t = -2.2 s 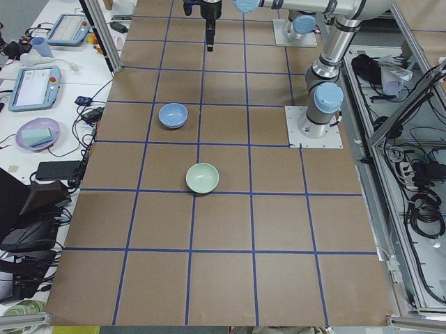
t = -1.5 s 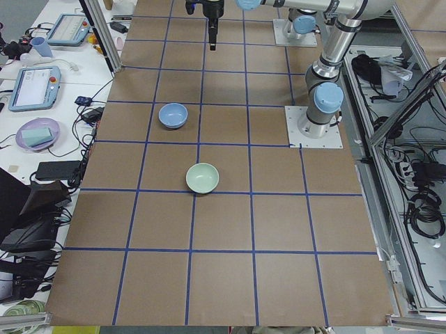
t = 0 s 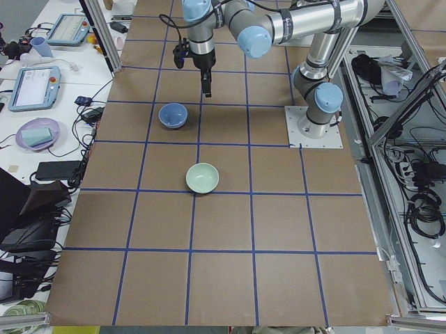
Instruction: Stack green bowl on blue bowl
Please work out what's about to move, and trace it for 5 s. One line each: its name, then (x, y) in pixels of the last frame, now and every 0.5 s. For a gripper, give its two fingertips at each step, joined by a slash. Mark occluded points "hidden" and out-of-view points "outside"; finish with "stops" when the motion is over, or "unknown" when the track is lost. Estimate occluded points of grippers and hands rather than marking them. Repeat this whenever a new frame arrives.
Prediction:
green bowl: (202, 178) (202, 178) (202, 178) (202, 178) (202, 178) (202, 178) (202, 178) (203, 178) (204, 177) (206, 176) (206, 170)
black robot gripper: (208, 97)/(208, 88) (207, 142)/(206, 132) (200, 175)/(201, 165) (198, 191)/(200, 180) (197, 201)/(199, 189) (198, 203)/(200, 190) (199, 204)/(201, 191) (201, 200)/(202, 190) (202, 197)/(202, 189) (203, 194)/(203, 188) (204, 189)/(204, 184)

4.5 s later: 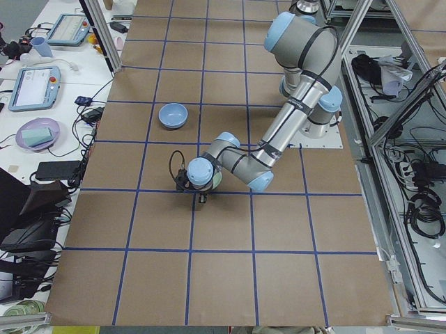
green bowl: (206, 176) (206, 170) (203, 160) (192, 141) (181, 122) (174, 111) (171, 104) (170, 102) (170, 102) (171, 106) (172, 111)
black robot gripper: (203, 194)/(203, 189) (204, 189)/(204, 184) (200, 179)/(200, 174) (190, 159)/(190, 154) (180, 139)/(180, 134) (174, 127)/(174, 122) (171, 120)/(171, 115) (170, 117)/(170, 113) (169, 116)/(169, 111) (170, 119)/(169, 112) (170, 123)/(169, 113)

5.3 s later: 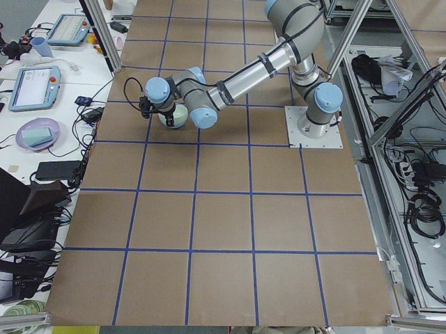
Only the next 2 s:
black robot gripper: (170, 125)/(169, 114) (173, 111)/(172, 101) (181, 93)/(180, 84) (197, 66)/(197, 59) (206, 53)/(206, 46)

